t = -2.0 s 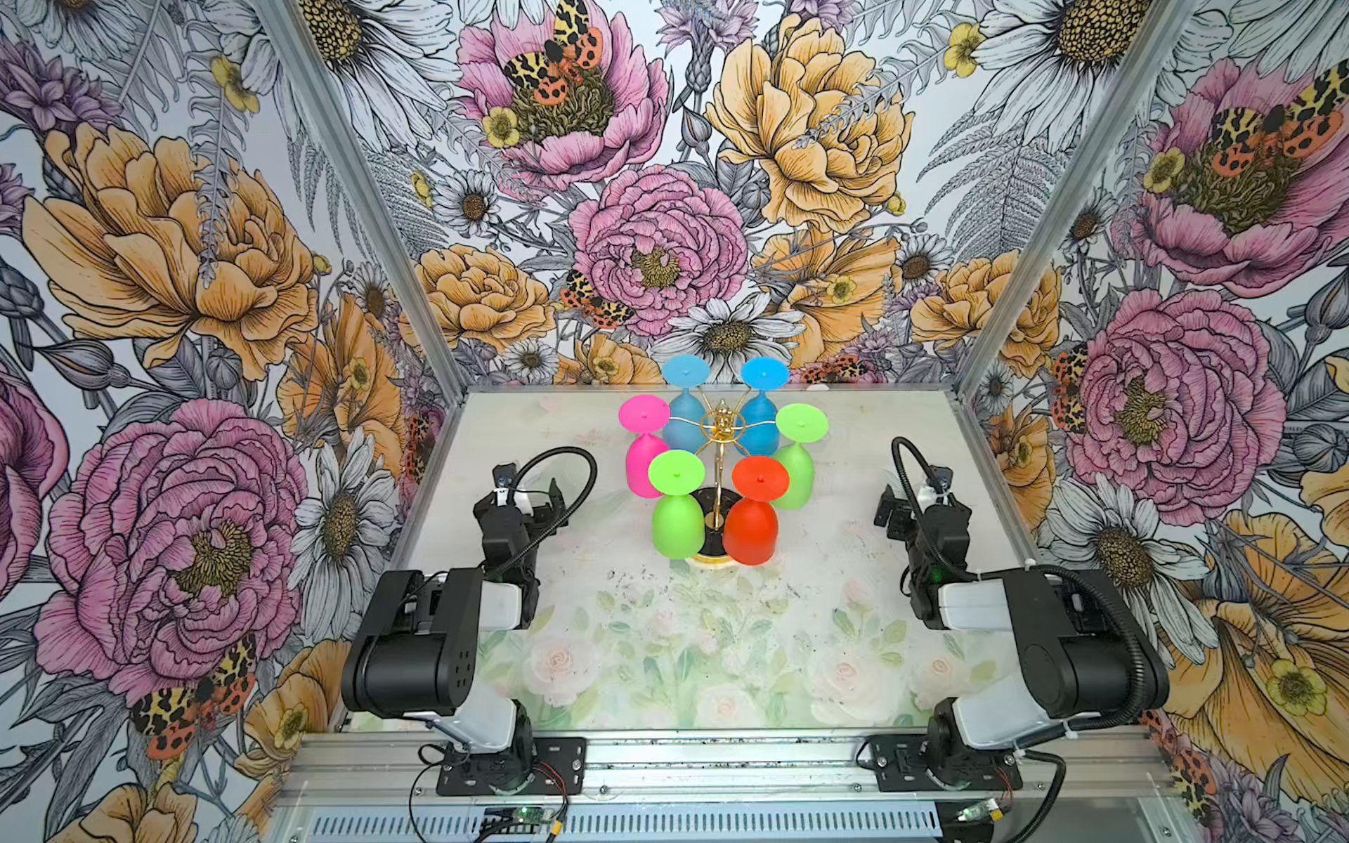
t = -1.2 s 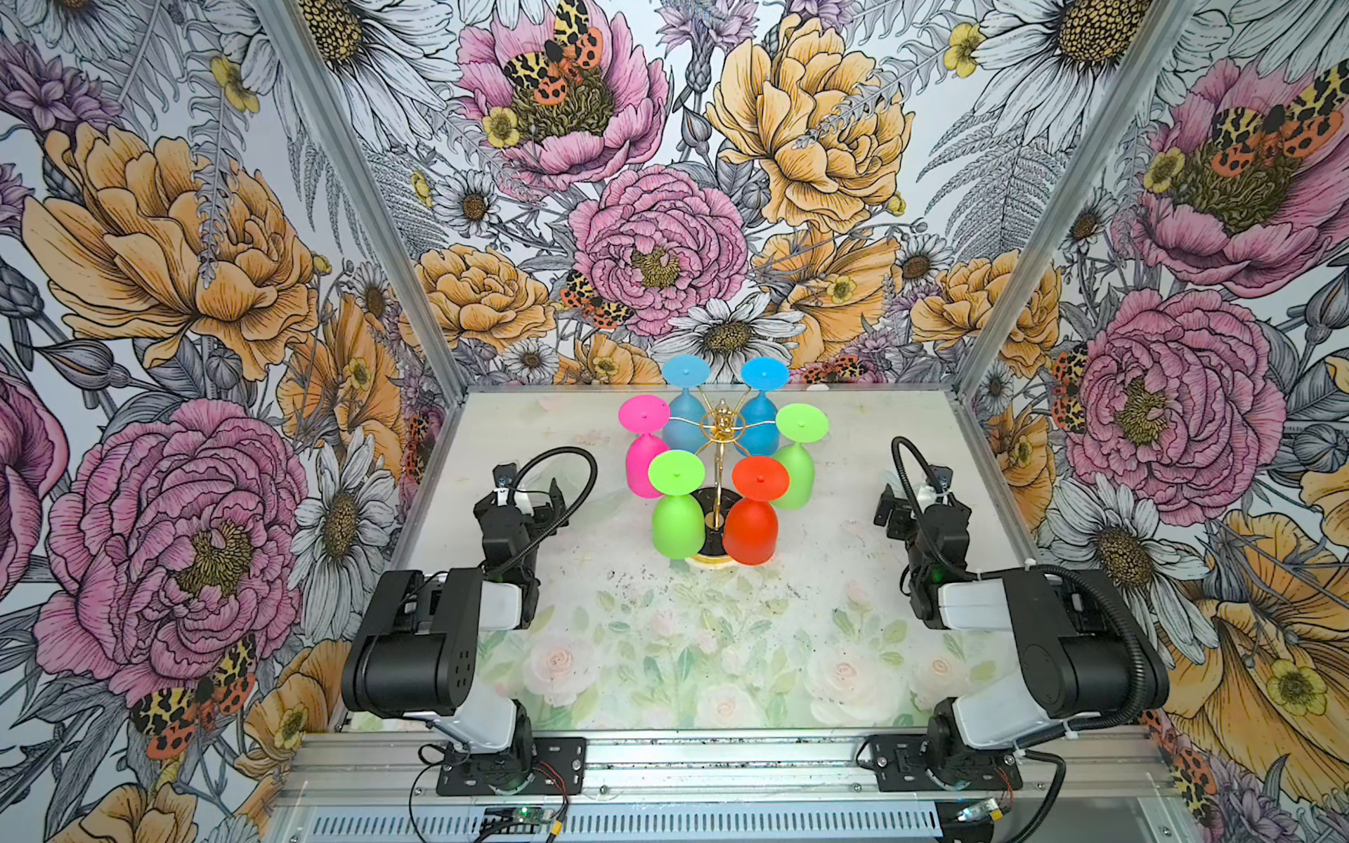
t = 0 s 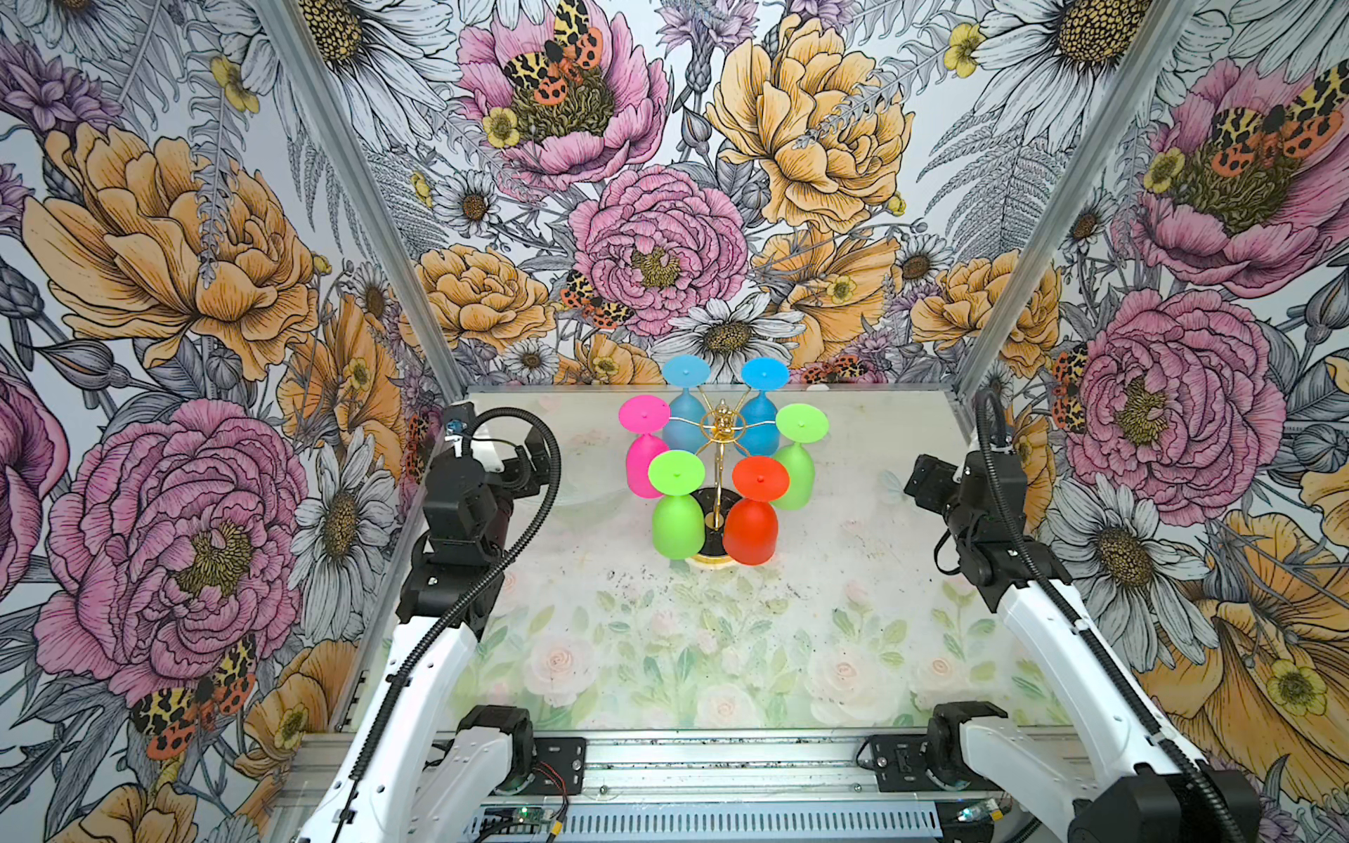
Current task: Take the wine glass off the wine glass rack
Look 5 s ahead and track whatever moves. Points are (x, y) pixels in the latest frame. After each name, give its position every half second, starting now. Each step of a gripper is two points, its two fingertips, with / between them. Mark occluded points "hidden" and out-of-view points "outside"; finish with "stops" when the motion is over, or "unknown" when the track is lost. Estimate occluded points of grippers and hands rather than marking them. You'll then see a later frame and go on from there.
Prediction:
red wine glass: (752, 516) (752, 516) (752, 516) (752, 516) (752, 515) (756, 497) (765, 495) (761, 483) (763, 476) (759, 474) (750, 473)
robot's left gripper: (473, 439)/(538, 427) (537, 463)/(593, 470) (576, 473)/(623, 489) (590, 476)/(636, 496) stops
robot's right gripper: (920, 459)/(969, 477) (850, 434)/(880, 444) (788, 470)/(807, 474) (773, 478)/(785, 483) (775, 477)/(781, 480) (776, 475)/(778, 476) (775, 471)/(776, 472) (775, 459)/(775, 460) (779, 451)/(780, 451) (775, 447)/(776, 447) (766, 445)/(766, 446)

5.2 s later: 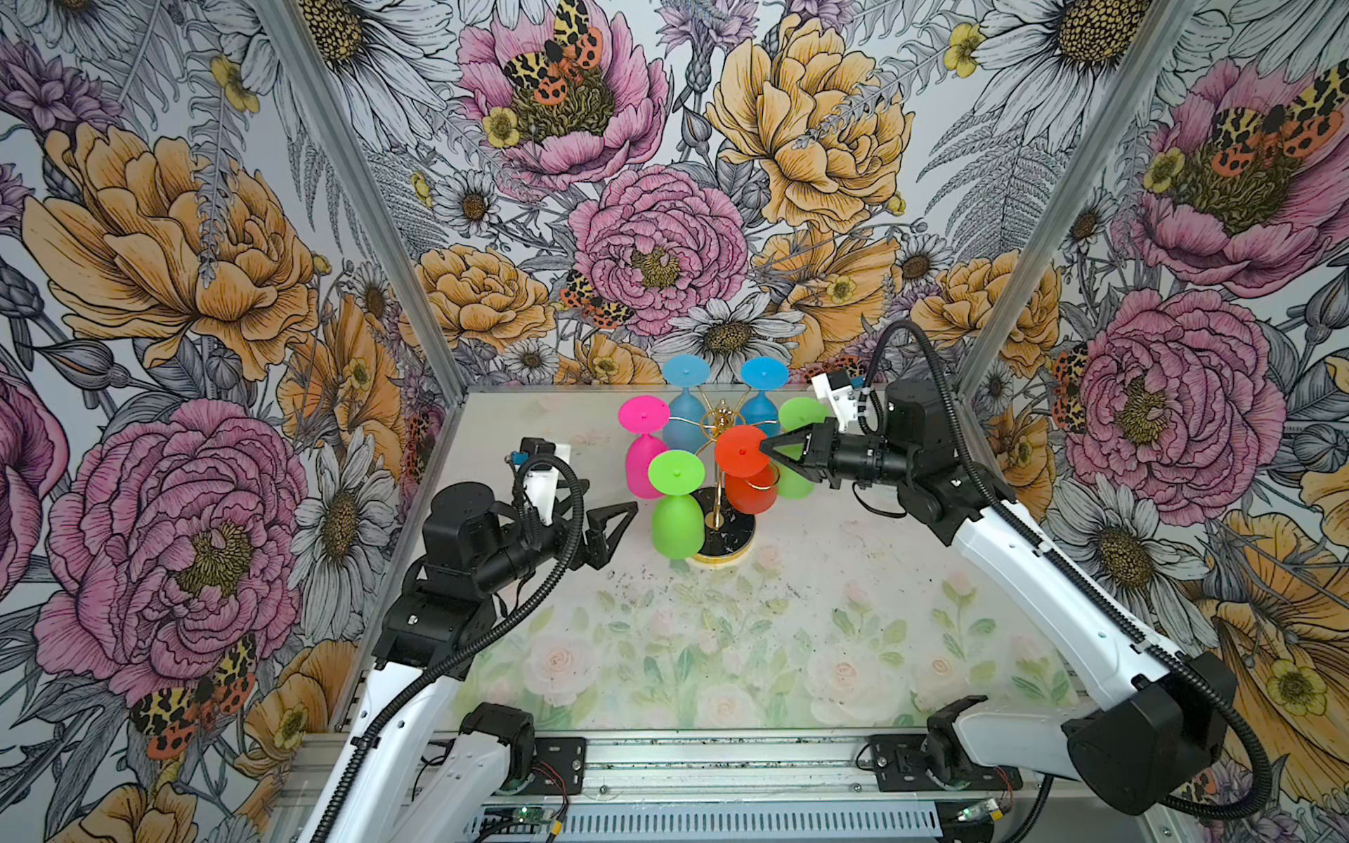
red wine glass: (746, 472) (743, 475) (742, 489) (746, 512) (751, 536) (752, 541) (750, 536) (743, 527) (750, 550) (757, 573) (774, 594)
robot's left gripper: (589, 484)/(635, 507) (598, 485)/(641, 509) (616, 484)/(651, 507) (645, 501)/(668, 519) (705, 533)/(723, 549) (738, 556)/(751, 565) (744, 553)/(750, 557) (751, 556)/(753, 557) (756, 595)/(757, 597) (753, 639)/(754, 642) (756, 673)/(756, 676)
robot's right gripper: (762, 446)/(762, 446) (757, 449)/(757, 450) (757, 467)/(758, 467) (765, 495)/(765, 495) (771, 527)/(771, 527) (772, 531)/(772, 531) (771, 532)/(771, 532) (803, 516)/(807, 519) (826, 512)/(847, 525) (814, 520)/(842, 528) (797, 513)/(824, 520)

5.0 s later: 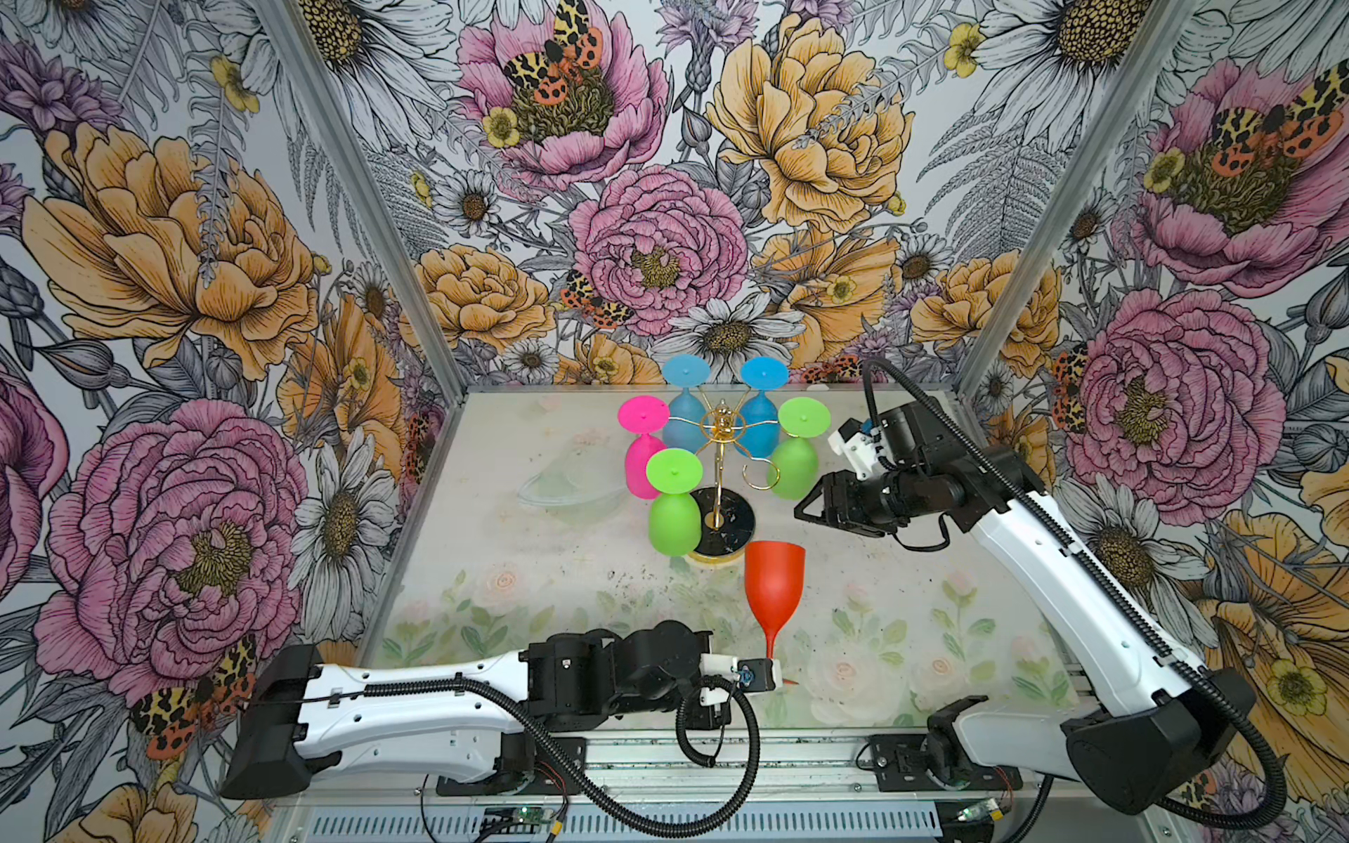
red wine glass: (774, 594) (764, 589) (757, 587) (762, 586) (795, 573) (855, 545) (861, 490) (840, 434) (813, 415) (791, 414) (788, 417)
robot's left gripper: (756, 673)/(756, 676) (740, 656)/(740, 658) (725, 648)/(725, 650) (722, 641)/(722, 658) (724, 631)/(730, 685) (667, 568)/(707, 616) (625, 545)/(674, 580) (622, 554)/(670, 591) (624, 561)/(671, 601) stops
robot's right gripper: (797, 513)/(824, 520) (781, 528)/(801, 532) (774, 542)/(783, 544) (782, 551)/(783, 551) (819, 541)/(820, 541) (894, 514)/(896, 514) (893, 460)/(894, 460) (872, 402)/(873, 403) (839, 388)/(840, 388) (813, 392)/(814, 392) (811, 392)/(814, 392)

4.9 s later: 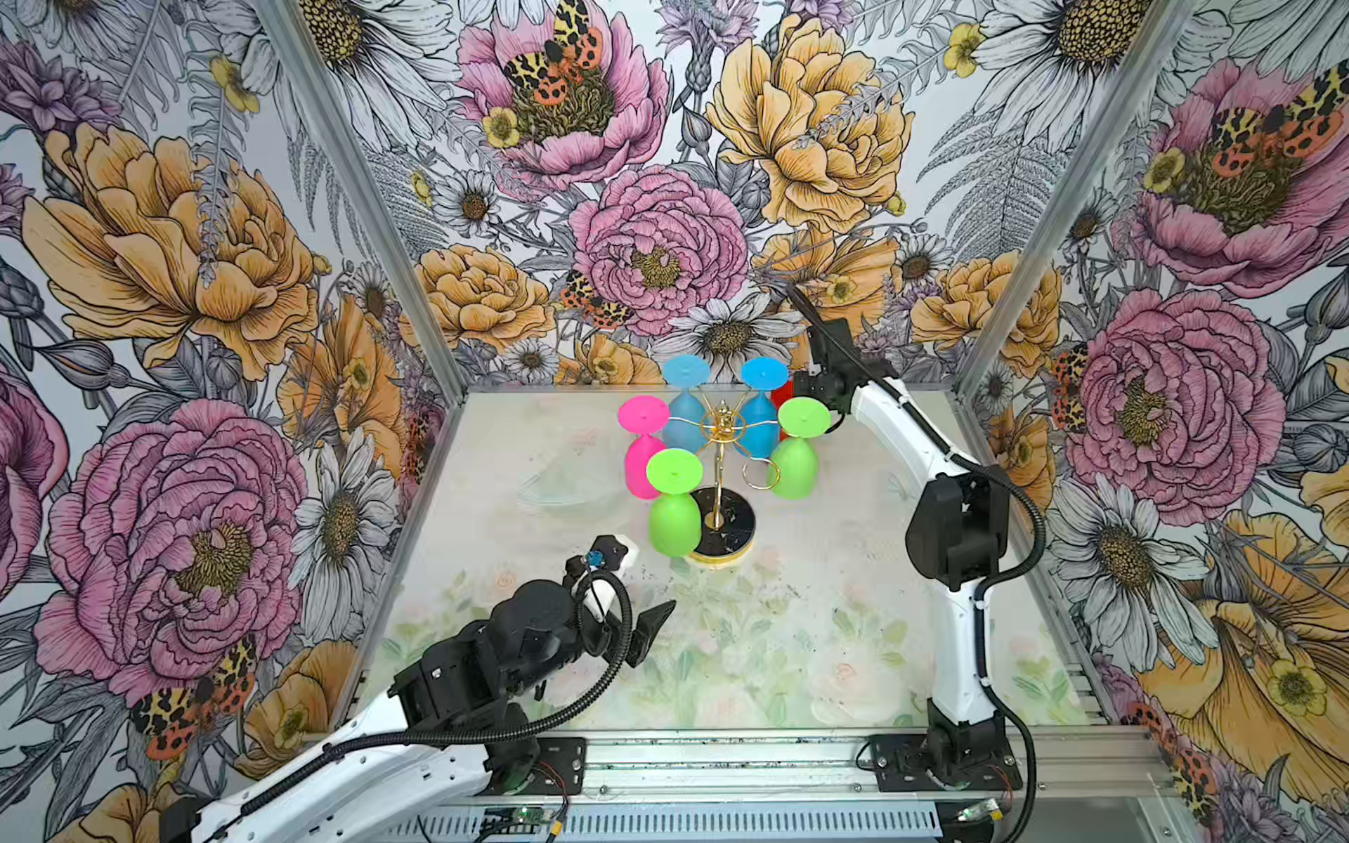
robot's left gripper: (625, 562)/(673, 604) (626, 563)/(673, 604) (627, 562)/(675, 602) (618, 555)/(668, 591) (604, 546)/(656, 577) stops
robot's right gripper: (812, 392)/(813, 392) (807, 392)/(818, 392) (815, 380)/(841, 382) (840, 385)/(874, 391) (845, 403)/(877, 411) (825, 422)/(849, 431) (814, 420)/(829, 429) (813, 416)/(822, 423) (815, 417)/(817, 419) stops

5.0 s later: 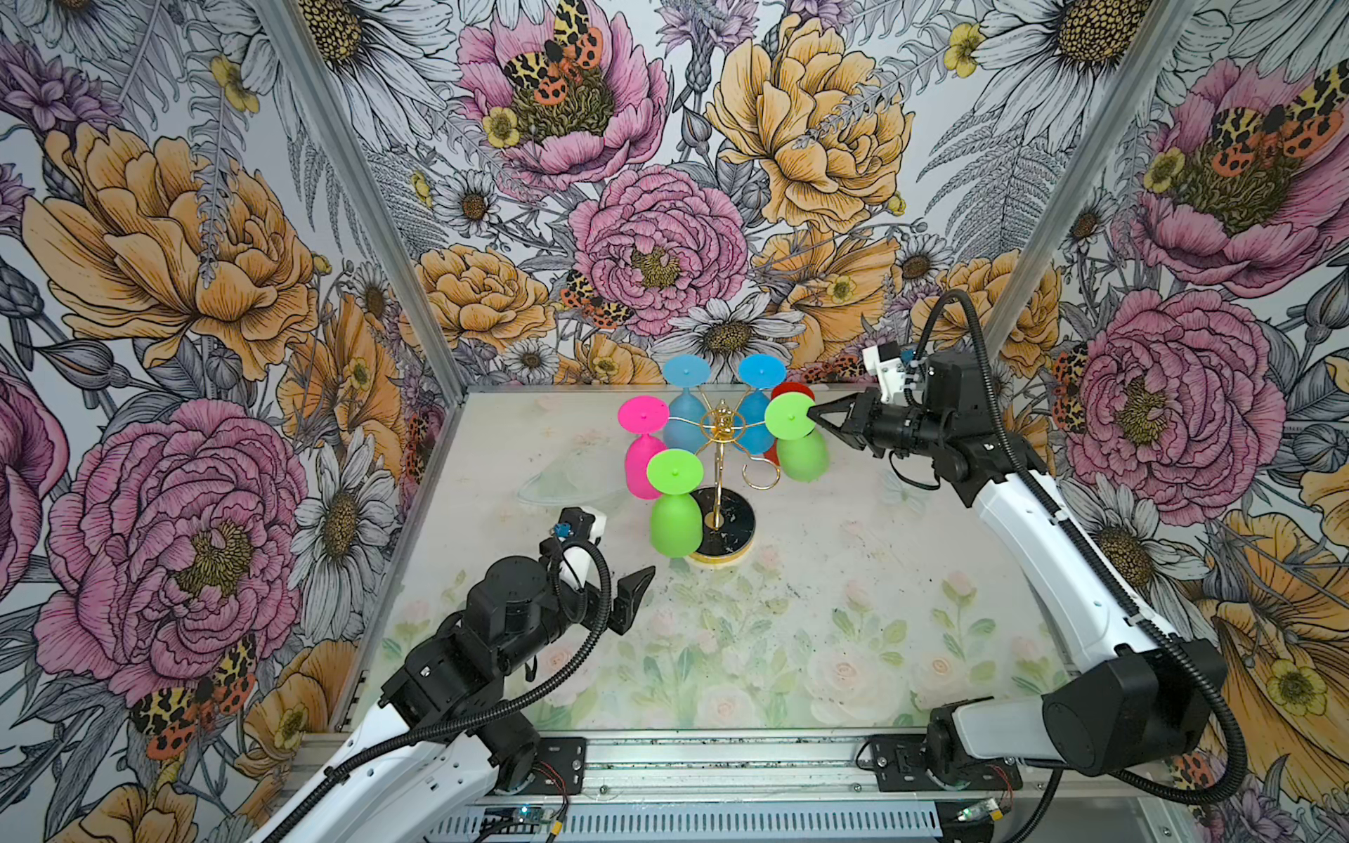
green wine glass: (797, 438) (791, 435) (781, 440) (778, 447) (782, 459) (787, 486) (781, 516) (760, 545) (751, 549) (746, 545) (742, 537)
robot's left gripper: (600, 540)/(653, 570) (601, 540)/(653, 571) (601, 540)/(653, 571) (609, 542)/(659, 575) (628, 544)/(673, 582) (650, 532)/(692, 567) (677, 529)/(707, 557) (701, 535)/(720, 551) (719, 548)/(730, 558) (727, 553)/(732, 557) (729, 556)/(729, 556)
robot's right gripper: (811, 412)/(812, 412) (808, 409)/(809, 409) (794, 415)/(794, 416) (794, 423)/(794, 423) (800, 437)/(800, 438) (809, 458)/(809, 458) (797, 505)/(797, 505) (776, 535)/(776, 535) (766, 535)/(766, 534) stops

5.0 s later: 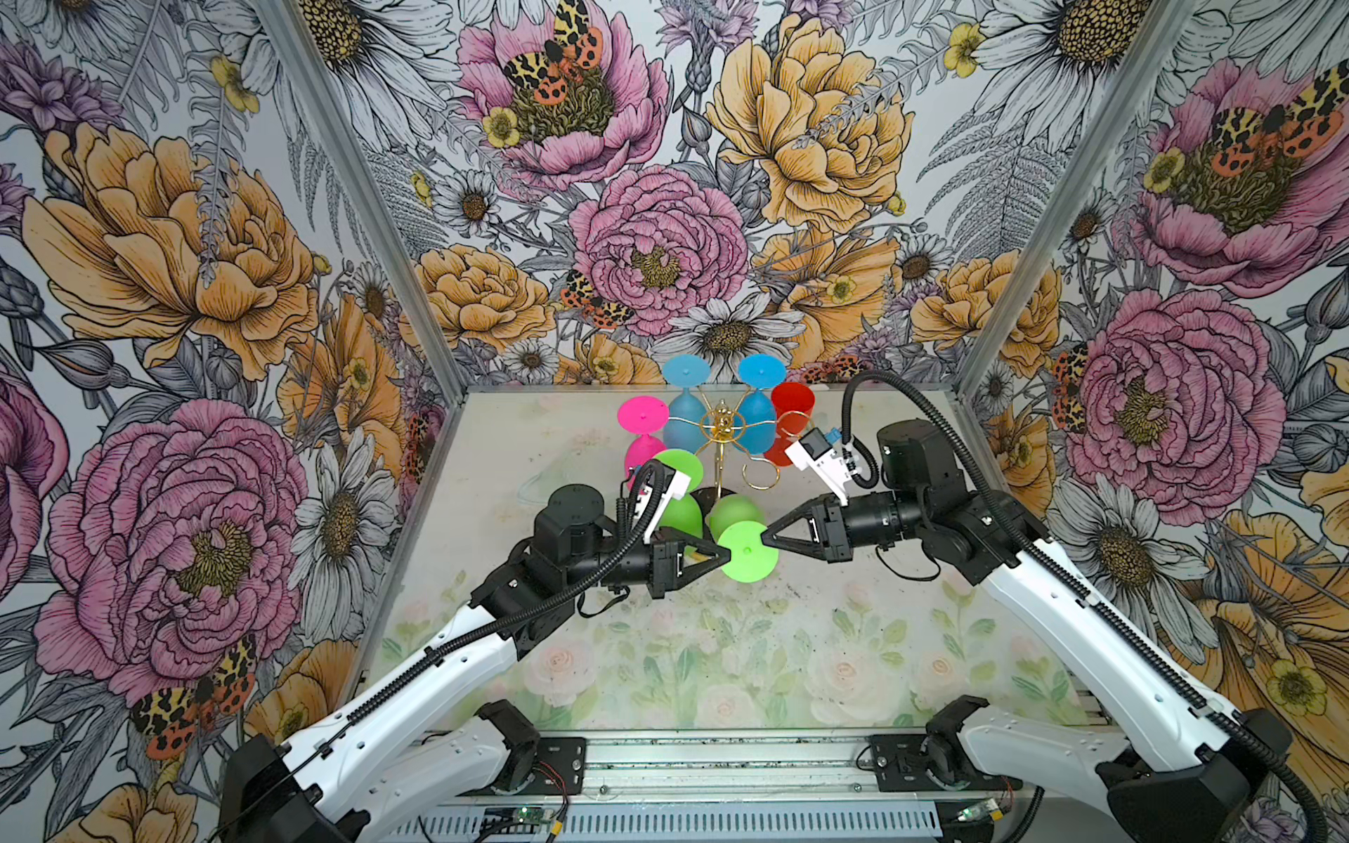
green wine glass: (742, 537) (744, 540) (756, 569) (744, 566) (735, 560) (740, 575) (738, 573) (738, 565) (746, 561) stops
robot's left gripper: (729, 556)/(729, 556) (729, 561)/(730, 562) (736, 610)/(736, 612) (727, 632)/(727, 635) (720, 636)/(720, 638) (715, 643)/(715, 646) (706, 639)/(706, 641) (704, 629)/(703, 631) (710, 621)/(709, 623) (712, 620)/(711, 623) (716, 609)/(716, 633)
robot's right gripper: (762, 539)/(764, 537) (784, 514)/(797, 511) (799, 503)/(822, 510) (805, 503)/(833, 512) (789, 506)/(815, 513) (780, 507)/(804, 513) (771, 509)/(793, 514) (765, 514)/(785, 518) (768, 521)/(778, 523) (774, 523)/(775, 523) (781, 520)/(782, 521)

